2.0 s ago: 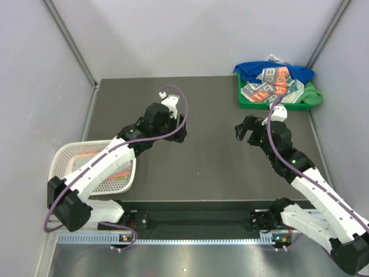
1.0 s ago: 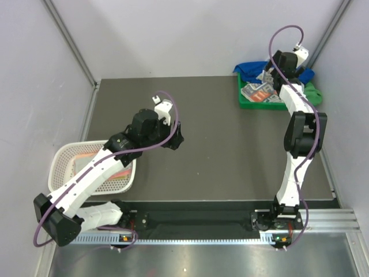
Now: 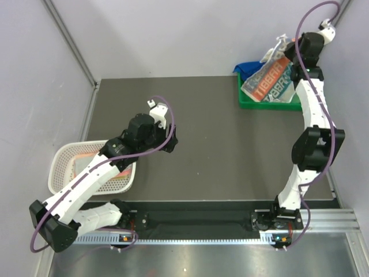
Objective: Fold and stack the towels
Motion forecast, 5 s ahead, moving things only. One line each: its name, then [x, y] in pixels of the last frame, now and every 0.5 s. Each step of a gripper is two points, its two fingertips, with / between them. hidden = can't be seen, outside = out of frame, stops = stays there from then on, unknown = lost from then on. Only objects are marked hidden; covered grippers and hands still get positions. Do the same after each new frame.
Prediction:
rabbit-print striped towel: [273, 76] [245, 89] [227, 156] [219, 172] [219, 172] [218, 171] [213, 163] [209, 153] [207, 147] [204, 154] [201, 159]
robot's left gripper: [163, 135]/[177, 141] [159, 134]/[174, 137] [166, 135]/[181, 136] [196, 142]/[209, 142] [222, 137]/[233, 136] [225, 137]/[225, 137] [210, 128]/[210, 128] [216, 106]/[216, 106] [192, 111]/[192, 111] [177, 155]/[177, 155] [178, 152]/[178, 152]
robot's right gripper: [290, 46]/[290, 46] [242, 71]/[242, 71] [219, 163]/[223, 163] [240, 152]/[255, 158] [243, 148]/[253, 154] [240, 146]/[245, 149] [237, 143]/[248, 149] [232, 133]/[242, 139] [232, 131]/[242, 138] [220, 130]/[231, 133] [217, 135]/[226, 138]

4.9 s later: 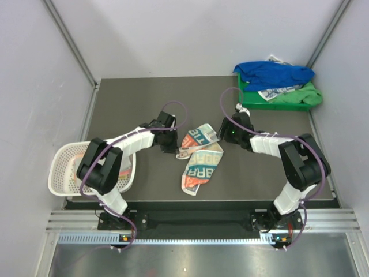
rabbit-print striped towel: [201, 159] [201, 159] [201, 159] [201, 159] [198, 144] [199, 131] [206, 136] [201, 138] [202, 143] [203, 148] [204, 150]
robot's left gripper: [178, 152]/[178, 152] [178, 151]/[178, 151] [174, 156]/[174, 156] [174, 155]/[174, 155] [175, 124]/[175, 124] [161, 109]/[161, 109] [159, 102]/[159, 102] [167, 81]/[167, 81] [172, 89]/[172, 89] [177, 122]/[177, 122] [175, 141]/[180, 140]
robot's right gripper: [217, 135]/[227, 137] [215, 135]/[221, 137] [213, 135]/[220, 138] [212, 138]/[214, 139] [221, 112]/[221, 112] [249, 89]/[249, 89] [258, 88]/[258, 88] [217, 77]/[217, 77] [220, 82]/[220, 82] [224, 116]/[224, 116] [226, 141]/[226, 141]

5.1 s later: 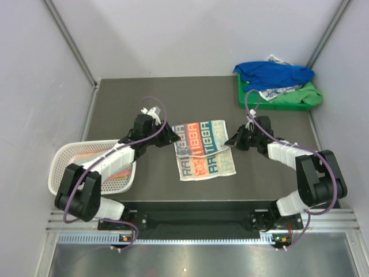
robot's left gripper: [175, 140]/[180, 138] [178, 155]/[183, 151] [174, 161]/[178, 156] [175, 164]/[179, 160] [178, 163]/[180, 161] [179, 164]/[180, 162] [179, 164]/[180, 163] [179, 163]/[180, 163] [179, 164]/[180, 163] [180, 163]/[180, 163] [182, 157]/[182, 157]

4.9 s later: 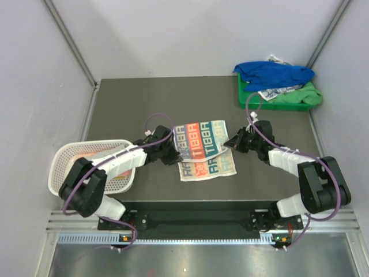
robot's left gripper: [181, 160]/[181, 160] [183, 155]/[183, 155] [180, 161]/[180, 161] [181, 177]/[181, 177] [182, 180]/[184, 179] [178, 158]/[183, 155] [185, 140]/[188, 138] [182, 140]/[185, 137] [176, 134]/[180, 132] [172, 136]/[180, 132] [177, 136]/[182, 134]
robot's right gripper: [225, 144]/[225, 144] [228, 146]/[228, 146] [230, 156]/[230, 156] [231, 167]/[231, 167] [231, 169]/[233, 170] [233, 151]/[238, 152] [218, 129]/[221, 130] [219, 132]/[221, 133] [227, 131]/[230, 132] [229, 126]/[235, 128] [223, 129]/[229, 130]

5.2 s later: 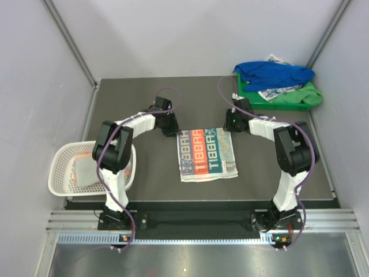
rabbit-print striped towel: [206, 155] [206, 151] [206, 147] [207, 151] [207, 157] stops
robot's left gripper: [177, 135]/[181, 134] [180, 129]/[181, 129] [180, 127]/[180, 127] [179, 131]/[179, 131] [180, 146]/[180, 146] [180, 156]/[180, 156] [173, 155]/[177, 153] [176, 162]/[182, 160] [175, 168]/[183, 166] [179, 169]/[182, 168] [179, 164]/[179, 164]
robot's right gripper: [224, 129]/[228, 129] [227, 128]/[227, 128] [229, 120]/[229, 120] [233, 127]/[233, 127] [236, 142]/[236, 142] [236, 151]/[237, 151] [239, 154]/[243, 155] [235, 153]/[240, 154] [235, 159]/[240, 160] [235, 161]/[239, 162] [236, 162]/[238, 162]

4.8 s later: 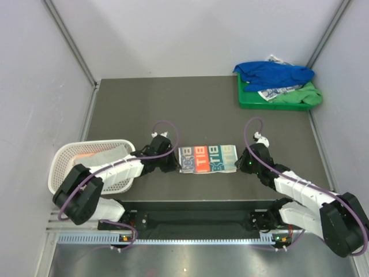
rabbit-print striped towel: [208, 159] [207, 159] [206, 159] [207, 159] [209, 159] [210, 158] [198, 162] [192, 165] stops
robot's left gripper: [181, 168]/[181, 168] [177, 162]/[177, 162] [171, 165]/[181, 162] [171, 164]/[183, 161] [179, 163]/[189, 159] [190, 160]/[191, 160] [174, 165]/[174, 165] [162, 170]/[172, 168] [140, 155]/[152, 150] [114, 144]/[126, 138] [108, 146]/[121, 141]
robot's right gripper: [236, 163]/[238, 163] [235, 166]/[236, 166] [236, 161]/[239, 162] [228, 159]/[231, 160] [232, 155]/[234, 156] [231, 156]/[234, 157] [227, 140]/[234, 142] [199, 148]/[206, 147] [168, 157]/[176, 155] [154, 170]/[165, 166] [161, 172]/[172, 168]

